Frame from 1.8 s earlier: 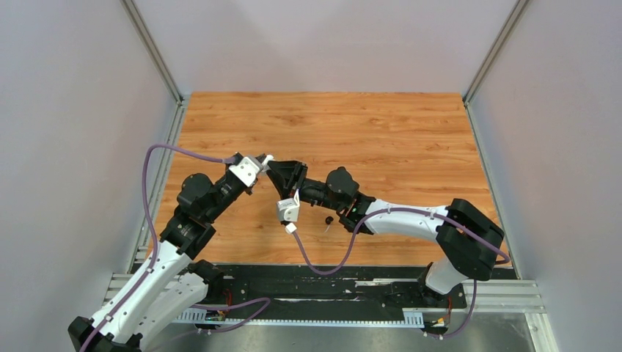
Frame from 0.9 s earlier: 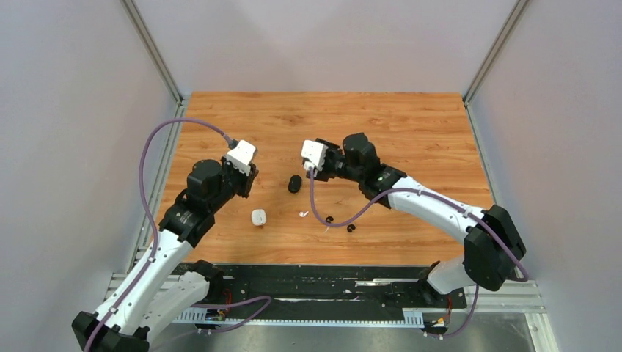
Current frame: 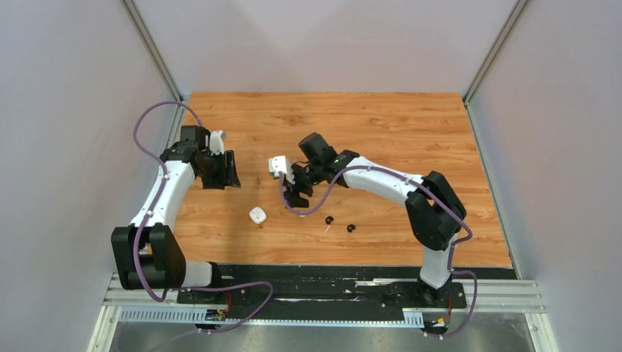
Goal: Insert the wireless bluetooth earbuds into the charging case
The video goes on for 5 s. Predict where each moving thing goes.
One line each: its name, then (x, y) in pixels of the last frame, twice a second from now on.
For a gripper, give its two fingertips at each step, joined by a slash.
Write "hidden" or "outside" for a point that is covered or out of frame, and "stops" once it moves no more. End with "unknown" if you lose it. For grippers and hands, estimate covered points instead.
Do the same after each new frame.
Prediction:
white charging case: (258, 215) (256, 216) (258, 216) hidden hidden hidden (286, 171) (289, 177) (291, 177) (301, 168) (308, 160)
robot's left gripper: (226, 187)/(240, 185) (215, 181)/(231, 178) (212, 184)/(228, 182) (210, 186)/(226, 183) (209, 186)/(225, 183) (213, 175)/(229, 176) (259, 166)/(264, 188) (287, 166)/(288, 185) (293, 173)/(293, 180) (294, 174)/(294, 181) (307, 159)/(308, 163)
robot's right gripper: (286, 207)/(284, 187) (271, 231)/(264, 209) (255, 231)/(257, 205) (253, 226)/(263, 208) (256, 219)/(263, 207) (269, 215)/(273, 207) (293, 177)/(289, 172) (297, 182)/(292, 178) (299, 182)/(293, 178) (311, 155)/(312, 141) (323, 158)/(324, 132)

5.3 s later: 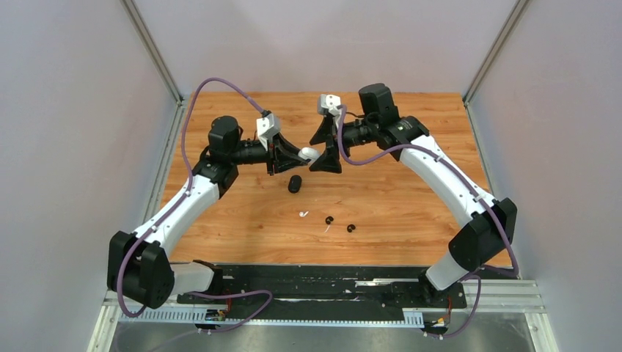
robot's right gripper: (311, 167)/(311, 143) (310, 156)/(312, 139) (313, 150)/(315, 138) (315, 139)/(316, 135) (315, 140)/(315, 136) (314, 141)/(314, 136) (310, 137)/(310, 135) (300, 138)/(301, 136) (299, 139)/(300, 135) (303, 128)/(310, 110) (317, 138)/(324, 123)

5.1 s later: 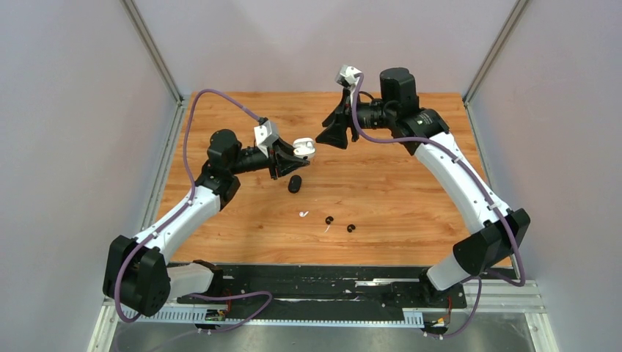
white charging case: (304, 148) (304, 148) (303, 146) (304, 148) (304, 148) (305, 150) (304, 152) (305, 152) (304, 151) (317, 149) (341, 146)
robot's left gripper: (307, 155)/(309, 161) (308, 157)/(309, 162) (307, 156)/(309, 161) (308, 156)/(309, 161) (308, 156)/(309, 161) (308, 158)/(309, 163) (308, 159)/(309, 165) (308, 159)/(309, 165) (307, 158)/(308, 164) (303, 153)/(307, 165) (278, 166)/(287, 170)
robot's right gripper: (317, 139)/(323, 125) (313, 140)/(319, 129) (311, 141)/(317, 128) (309, 143)/(314, 127) (314, 140)/(321, 121) (316, 141)/(318, 129) (309, 147)/(310, 141) (309, 148)/(309, 142) (309, 147)/(309, 144) (312, 142)/(312, 141) (353, 148)/(354, 146)

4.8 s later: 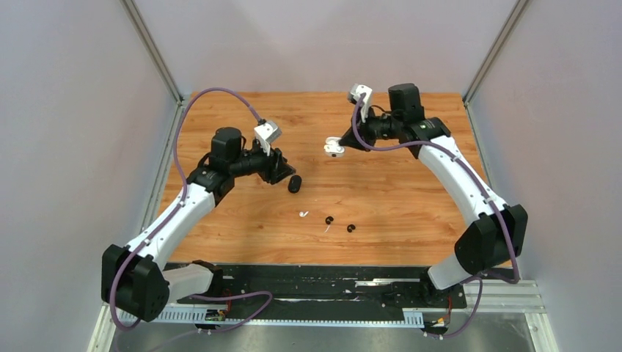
white charging case: (333, 147) (357, 144) (360, 143) (364, 146) (365, 145) (366, 148) (367, 151) (368, 152) (366, 156) (352, 163) (323, 158)
white earbud: (304, 214) (304, 214) (304, 214) (306, 214) (307, 214) (307, 214) (306, 214) (305, 214) (304, 214) hidden (301, 154)
robot's left gripper: (287, 161)/(295, 170) (279, 187)/(286, 187) (296, 213)/(303, 211) (302, 213)/(307, 211) (301, 210)/(308, 208) (300, 213)/(307, 212) (302, 214)/(307, 213) (302, 213)/(305, 213) (300, 210)/(302, 210) (289, 163)/(290, 165) (304, 147)/(303, 149)
robot's right gripper: (339, 143)/(340, 141) (365, 141)/(366, 140) (367, 140)/(368, 139) (372, 143)/(374, 142) (374, 142)/(375, 141) (373, 145)/(374, 144) (375, 147)/(376, 146) (376, 148)/(377, 147) (374, 149)/(375, 148) (360, 159)/(361, 158) (328, 152)/(328, 150)

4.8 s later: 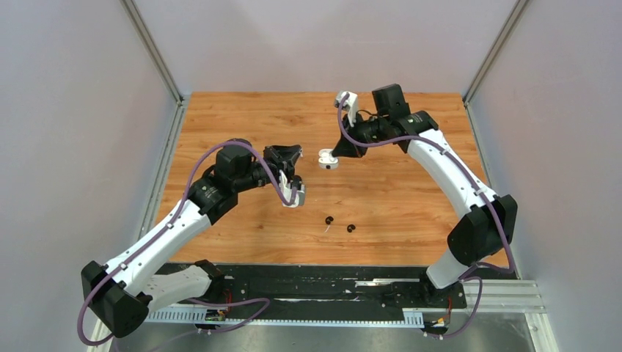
white charging case: (328, 159) (315, 155) (314, 147) (314, 148) (314, 148) (314, 147) (314, 146) (314, 145) (313, 144) stops
robot's right gripper: (334, 153)/(335, 152) (321, 150)/(322, 148) (319, 143)/(320, 142) (319, 143)/(320, 142) (319, 143)/(320, 142) (319, 144)/(320, 142) (320, 142)/(321, 141) (319, 141)/(320, 140) (318, 139)/(319, 138) stops

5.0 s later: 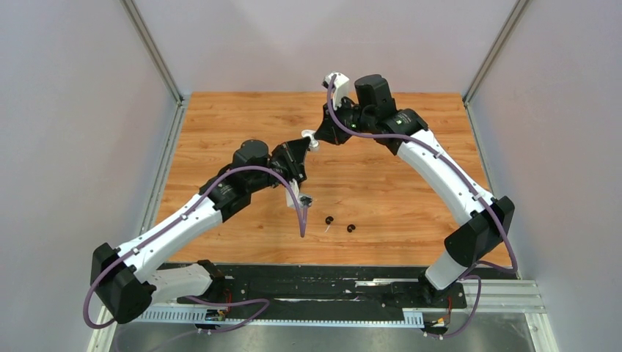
white charging case: (310, 140) (309, 136) (308, 135) (307, 133) (308, 140) (308, 144) (305, 146) (307, 150) (308, 146) (291, 141) (263, 181)
robot's left gripper: (309, 142)/(308, 142) (302, 132)/(301, 133) (301, 133)/(300, 134) (297, 131)/(291, 144) (278, 117)/(289, 148) (298, 148)/(304, 169) (304, 150)/(306, 157) (304, 156)/(305, 161) (306, 153)/(307, 158) (290, 145)/(293, 147) (259, 187)/(263, 187)
robot's right gripper: (316, 135)/(317, 134) (316, 131)/(317, 131) (315, 131)/(316, 130) (315, 129)/(316, 128) (319, 144)/(320, 142) (314, 138)/(314, 137) (311, 140)/(311, 139) (319, 145)/(323, 126) (310, 161)/(310, 139) (314, 167)/(322, 141) (320, 186)/(321, 168)

